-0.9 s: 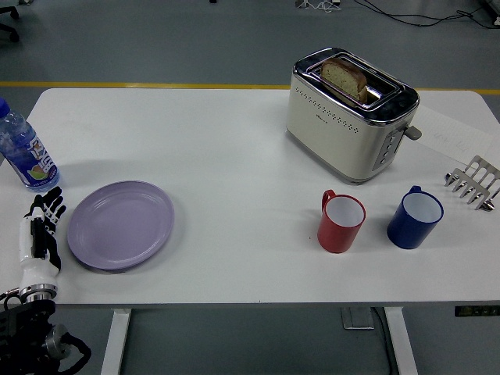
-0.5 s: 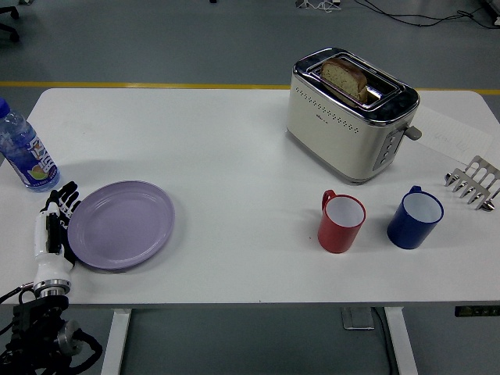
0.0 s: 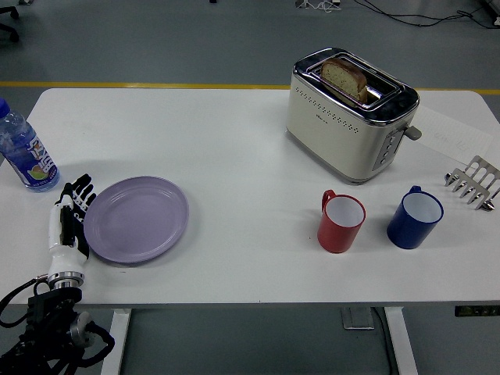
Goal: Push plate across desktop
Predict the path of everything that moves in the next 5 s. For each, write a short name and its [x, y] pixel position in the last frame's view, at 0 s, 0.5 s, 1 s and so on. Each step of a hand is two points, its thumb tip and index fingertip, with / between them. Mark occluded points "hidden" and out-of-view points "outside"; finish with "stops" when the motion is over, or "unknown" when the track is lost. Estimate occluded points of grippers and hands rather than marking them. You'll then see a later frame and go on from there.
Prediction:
purple plate: [136, 220] [149, 217] [164, 214] [182, 213] [201, 213] [220, 217] [244, 226] [252, 229] stops
black and white robot hand: [68, 184]/[87, 176] [82, 183]/[101, 175] [99, 180]/[117, 172] [120, 176]/[138, 170] [143, 174]/[161, 168] [165, 175]/[184, 170] [191, 176]/[210, 172] [195, 172]/[215, 168] [173, 145]/[194, 139] [117, 145]/[143, 140] [27, 163]/[50, 154]

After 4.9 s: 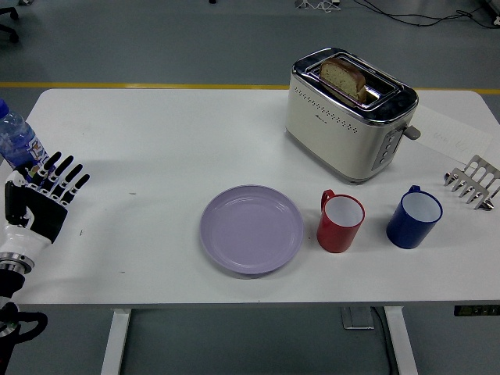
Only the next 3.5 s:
black and white robot hand: [34, 163]/[59, 154] [0, 163]/[13, 155] [0, 167]/[0, 159] stops

